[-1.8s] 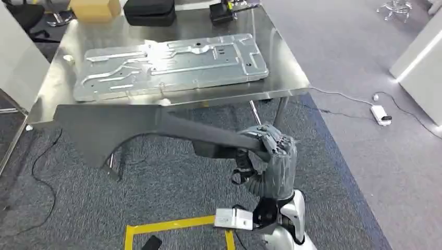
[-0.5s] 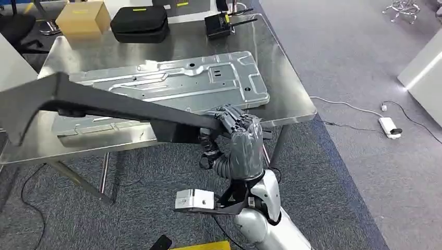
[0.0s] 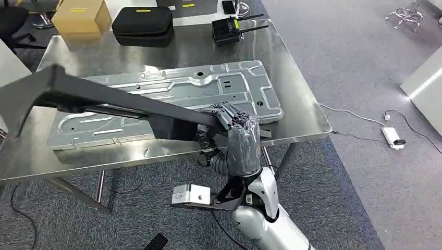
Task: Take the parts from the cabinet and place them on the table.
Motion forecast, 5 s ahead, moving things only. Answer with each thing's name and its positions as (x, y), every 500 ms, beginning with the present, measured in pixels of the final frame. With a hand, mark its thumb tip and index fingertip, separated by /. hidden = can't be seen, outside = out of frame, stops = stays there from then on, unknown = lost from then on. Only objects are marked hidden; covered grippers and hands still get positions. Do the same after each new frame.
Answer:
black plastic license plate bracket: (133, 108) (130, 103) (129, 102) (122, 99) (130, 108) (154, 109) (166, 118) (174, 131) (182, 143) (171, 145) (176, 149)
right robot hand: (202, 128)/(203, 111) (200, 124)/(200, 106) (198, 124)/(197, 106) (193, 122)/(191, 104) (178, 124)/(173, 105) (172, 120)/(165, 100) (170, 124)/(163, 102) (169, 130)/(161, 106) (168, 136)/(160, 110) (161, 153)/(150, 138) (157, 163)/(141, 146)

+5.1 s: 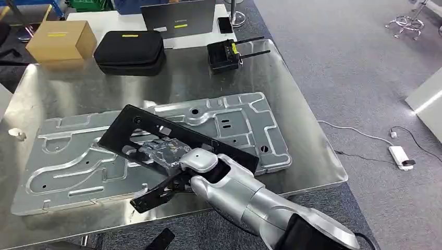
black plastic license plate bracket: (178, 150) (164, 158) (171, 156) (168, 158) (169, 146) (172, 132) (174, 115) (174, 95) (173, 78) (173, 66) (177, 53)
right robot hand: (156, 164)/(139, 147) (151, 159)/(128, 140) (194, 145)/(216, 89) (234, 163)/(295, 114) (269, 186)/(325, 136) (304, 208)/(345, 153) (335, 226)/(359, 164) (349, 235)/(362, 167) (348, 236)/(361, 171) (346, 236)/(358, 174) (345, 236)/(357, 174)

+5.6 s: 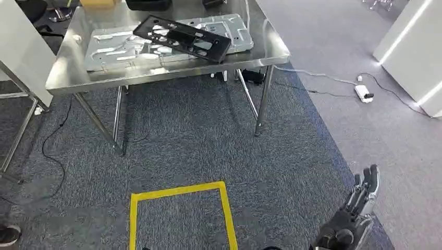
black plastic license plate bracket: (182, 39) (192, 24) (197, 15) (200, 7) (190, 4) (177, 2) (162, 0) (124, 2) (80, 12) (37, 20) (9, 39)
right robot hand: (344, 235)/(357, 175) (340, 233)/(354, 179) (341, 230)/(353, 184) (343, 227)/(354, 189) outside outside outside outside outside outside outside

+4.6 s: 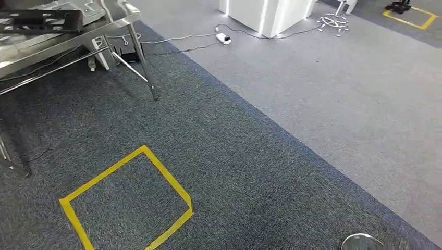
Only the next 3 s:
black plastic license plate bracket: (29, 21) (3, 43) hidden hidden hidden hidden hidden

